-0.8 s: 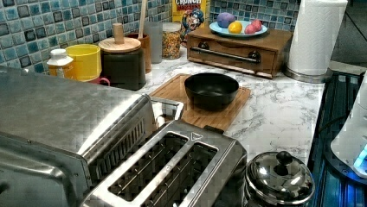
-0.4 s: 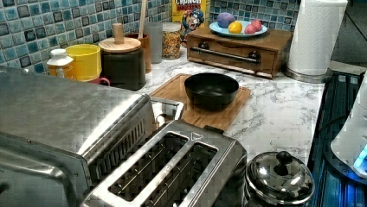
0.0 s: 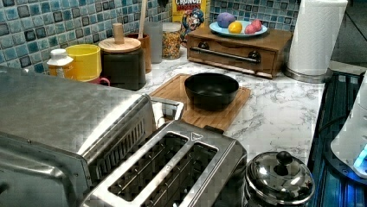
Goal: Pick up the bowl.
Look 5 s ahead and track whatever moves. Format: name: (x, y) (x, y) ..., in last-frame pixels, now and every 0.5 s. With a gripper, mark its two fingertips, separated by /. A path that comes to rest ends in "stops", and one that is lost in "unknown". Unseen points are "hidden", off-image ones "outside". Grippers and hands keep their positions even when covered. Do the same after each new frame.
black bowl: (212, 91) (212, 91) (212, 91) (212, 91) (212, 91) (212, 91) (212, 91) (211, 92) (208, 92) (204, 91) (196, 80)
black robot gripper: (163, 7)/(166, 6) (194, 26)/(199, 26) (205, 33)/(215, 32) (214, 44)/(226, 42) (220, 53)/(232, 51) (225, 60)/(237, 60) (227, 70)/(239, 70) (223, 81)/(232, 79) (222, 88)/(228, 86) (223, 88)/(226, 87) (218, 71)/(221, 70)

